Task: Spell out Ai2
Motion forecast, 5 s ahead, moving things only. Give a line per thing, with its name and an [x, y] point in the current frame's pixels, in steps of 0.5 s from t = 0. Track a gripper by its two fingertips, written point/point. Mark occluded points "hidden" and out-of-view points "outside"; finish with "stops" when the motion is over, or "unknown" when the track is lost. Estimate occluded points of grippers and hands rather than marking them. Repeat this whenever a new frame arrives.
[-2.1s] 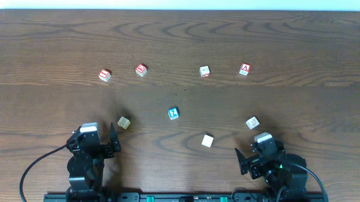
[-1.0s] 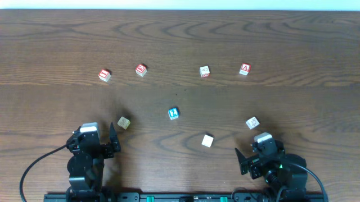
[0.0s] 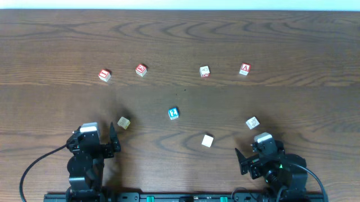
robot's left gripper: [82, 127]/[111, 124] [89, 114]/[119, 115] [82, 82]/[109, 75] [97, 70]/[120, 63] [94, 69]/[118, 70] [92, 70]/[116, 74] [95, 73]/[118, 79] [97, 71]/[113, 75] [100, 72]/[111, 74] [102, 72]/[108, 74] [114, 58]/[120, 61]

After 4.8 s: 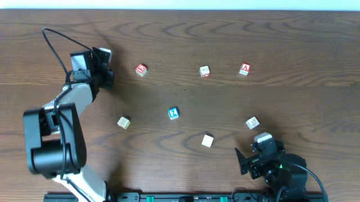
red letter I block: hidden [166, 79] [171, 80] [179, 83] [187, 86] [188, 86] [188, 86] [187, 87] stops
robot's left gripper: [103, 70]/[109, 72] [141, 62]/[146, 66] [174, 64]/[176, 71] [178, 65]/[179, 71] [189, 82]/[189, 88] [192, 82]/[191, 89] [190, 83]/[190, 89] [189, 83]/[189, 89] [189, 83]/[189, 91] [188, 80]/[188, 93] [185, 78]/[186, 93]

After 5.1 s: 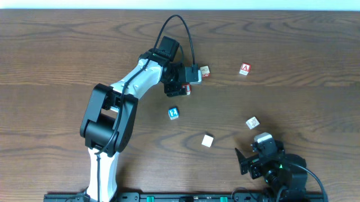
robot's left gripper: [185, 78]/[185, 94] [180, 77]/[183, 94] [170, 75]/[182, 84] [155, 115]/[173, 112] [165, 110]/[180, 105] [168, 115]/[182, 112] [172, 116]/[179, 114] [170, 110]/[177, 110] [194, 73]/[201, 74] [196, 89]/[202, 90] [195, 88]/[201, 89]

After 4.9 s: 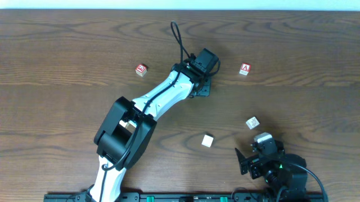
robot's left gripper: [195, 88]/[201, 89] [194, 90]/[201, 90] [193, 90]/[200, 91] [192, 90]/[202, 91] [193, 89]/[203, 89] [194, 81]/[206, 83] [163, 54]/[178, 55] [127, 45]/[143, 44] [120, 44]/[142, 44] [105, 46]/[125, 44] [106, 49]/[127, 47]
robot's right gripper: [237, 149]/[263, 138] [237, 149]/[263, 138] [237, 149]/[263, 138] [237, 149]/[263, 138] [237, 149]/[263, 138] [237, 149]/[263, 138] [237, 149]/[263, 138] [237, 148]/[263, 137] [253, 114]/[287, 104] [251, 61]/[280, 61] [234, 36]/[259, 37]

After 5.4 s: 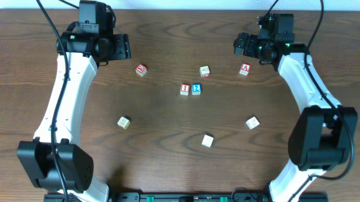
robot's left gripper: [106, 49]/[127, 47] [106, 51]/[127, 50] [106, 53]/[127, 51] [106, 53]/[127, 51] [106, 53]/[127, 52] [100, 58]/[121, 57] [65, 67]/[84, 61] [69, 65]/[88, 59] stops
robot's right gripper: [235, 42]/[259, 48] [234, 58]/[256, 67] [237, 68]/[254, 75] [241, 68]/[252, 73] [243, 69]/[249, 71] [236, 72]/[242, 74] [178, 71]/[185, 71] [162, 91]/[168, 90] [167, 88]/[173, 88] [169, 89]/[175, 89] [170, 91]/[176, 91]

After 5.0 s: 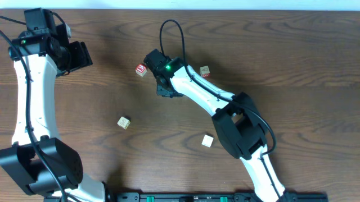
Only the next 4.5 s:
robot's left gripper: [70, 65]/[89, 58] [70, 65]/[89, 58] [71, 65]/[90, 58] [113, 66]/[123, 65] [153, 84]/[154, 84] [163, 90]/[163, 90] [165, 90]/[165, 90] [164, 90]/[164, 90] [168, 89]/[169, 89] [169, 89]/[169, 89]
robot's right gripper: [170, 91]/[176, 91] [167, 91]/[179, 91] [164, 81]/[177, 82] [203, 61]/[203, 61] [212, 80]/[212, 80] [208, 88]/[208, 88] [207, 87]/[207, 87] [203, 88]/[203, 88] stops

